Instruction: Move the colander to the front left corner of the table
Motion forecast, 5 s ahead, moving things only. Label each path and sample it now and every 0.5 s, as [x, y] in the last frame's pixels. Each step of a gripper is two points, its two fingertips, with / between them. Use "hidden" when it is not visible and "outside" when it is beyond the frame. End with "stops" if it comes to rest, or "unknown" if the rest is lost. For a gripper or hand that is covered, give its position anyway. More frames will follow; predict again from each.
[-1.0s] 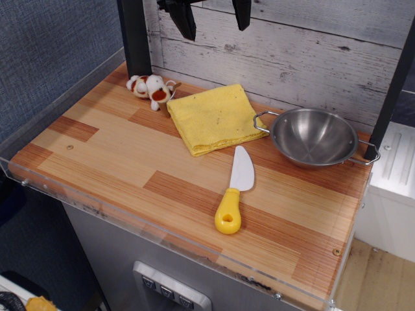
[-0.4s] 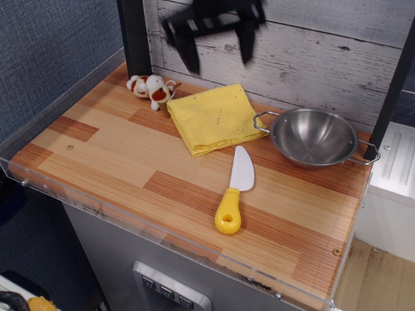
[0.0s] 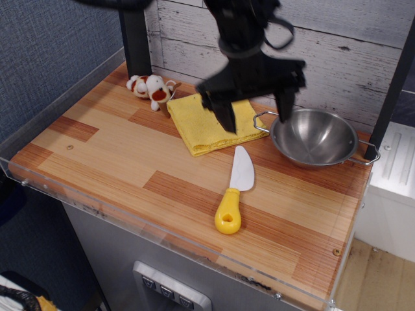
steel bowl colander with handles: [314, 138] [314, 138] [314, 138] [318, 138] [327, 139] [328, 139] [340, 152] [299, 122] [224, 87] [135, 91] [100, 120]
black robot gripper: [233, 133]/[284, 122] [251, 161]/[302, 149] [258, 171]/[307, 156] [272, 169]/[314, 158] [287, 170]/[309, 161] [290, 158]/[304, 152] [296, 165]/[310, 159] [250, 136]/[264, 132] [174, 104]/[186, 100] [88, 107]/[101, 104] [57, 139]/[69, 137]

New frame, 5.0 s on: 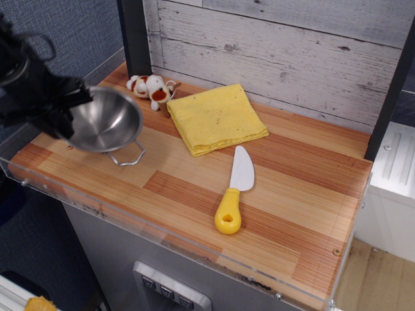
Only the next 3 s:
steel bowl colander with handles: [100, 120] [88, 133] [88, 136] [89, 137] stops
black robot gripper: [57, 139]/[69, 137] [50, 154]/[62, 150] [56, 161]/[66, 154] [52, 166]/[86, 149] [51, 168]/[93, 150] [50, 131]/[95, 115] [62, 68]/[107, 56]

